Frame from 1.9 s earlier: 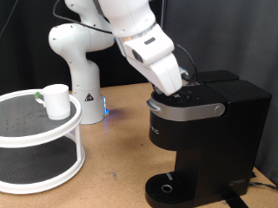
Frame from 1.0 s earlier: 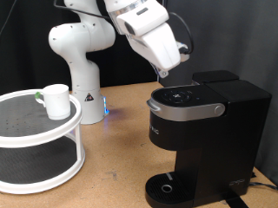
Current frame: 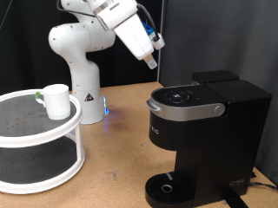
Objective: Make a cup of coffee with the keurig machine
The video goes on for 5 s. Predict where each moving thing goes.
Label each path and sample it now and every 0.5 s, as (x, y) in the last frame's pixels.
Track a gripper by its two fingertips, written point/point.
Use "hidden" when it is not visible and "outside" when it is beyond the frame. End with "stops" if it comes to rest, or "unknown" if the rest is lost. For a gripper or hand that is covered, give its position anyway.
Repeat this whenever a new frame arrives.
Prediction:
gripper: (155, 68)/(155, 68) (154, 69)/(154, 69) (136, 58)/(136, 58) (113, 49)/(113, 49) (109, 48)/(109, 48) (98, 45)/(98, 45) (80, 37)/(80, 37) (74, 36)/(74, 36) (50, 29)/(50, 29) (36, 32)/(36, 32) (33, 39)/(33, 39)

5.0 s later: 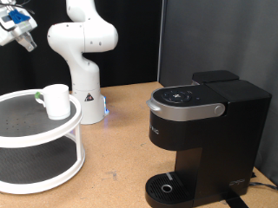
white mug with green-taped handle: (56, 101) (56, 101) (56, 101) (56, 101) (56, 101) (56, 101) (56, 101) (56, 101) (56, 101) (57, 99) (57, 90)
gripper: (33, 39)/(33, 39) (33, 54)/(33, 54) (33, 69)/(36, 67) (32, 79)/(44, 71) (36, 91)/(48, 82) (35, 97)/(47, 87) (36, 99)/(48, 88) (40, 99)/(51, 89) (41, 100)/(52, 89) (42, 98)/(50, 91) (45, 96)/(46, 95)

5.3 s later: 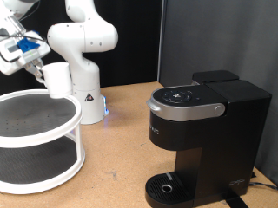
white mug with green-taped handle: (57, 80) (60, 71) (70, 77) (86, 86) (97, 92) (105, 98) (106, 111) (108, 127) (110, 140) (114, 148) (124, 153)
gripper: (43, 92)/(44, 91) (43, 73)/(45, 72) (47, 67)/(48, 67) (59, 77)/(60, 76) (75, 85)/(77, 84) (91, 91)/(92, 90) (90, 96)/(91, 95) (93, 112)/(94, 111) (96, 127)/(97, 126) (96, 138)/(97, 137) (102, 145)/(103, 143)

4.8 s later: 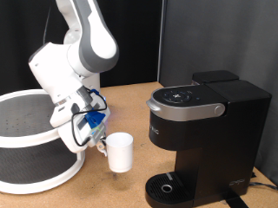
white mug with green-taped handle: (119, 152) (130, 154) (139, 155) (147, 157) (152, 162) (157, 165) (158, 168) (160, 171) (161, 175) stops
gripper: (99, 142)/(100, 141) (107, 148)/(108, 147) (119, 149)/(119, 147) (128, 150)/(128, 149) (133, 154)/(134, 152) (139, 157)/(140, 156) (142, 160)/(143, 159) (144, 163)/(144, 162) (146, 165)/(146, 164) (146, 169)/(148, 162) (137, 162)/(144, 147)

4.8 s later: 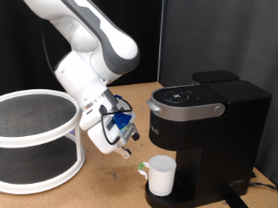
gripper: (143, 167)/(147, 155) (128, 153)/(135, 138) (112, 139)/(120, 124) (115, 134)/(123, 120) (118, 119)/(126, 106) (123, 94)/(130, 82) (122, 76)/(130, 66) (122, 69)/(131, 60) (141, 58)/(143, 50) (155, 57)/(153, 47) (161, 56)/(153, 45)

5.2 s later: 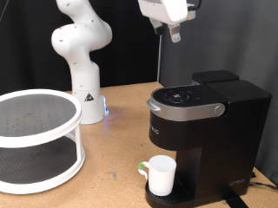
gripper: (168, 50)/(158, 42) (176, 42)/(162, 35) (183, 45)/(169, 37) (188, 48)/(173, 39) (185, 58)/(171, 47) (181, 76)/(167, 65) (180, 87)/(173, 82) (180, 92)/(179, 92) (179, 96)/(179, 96) stops

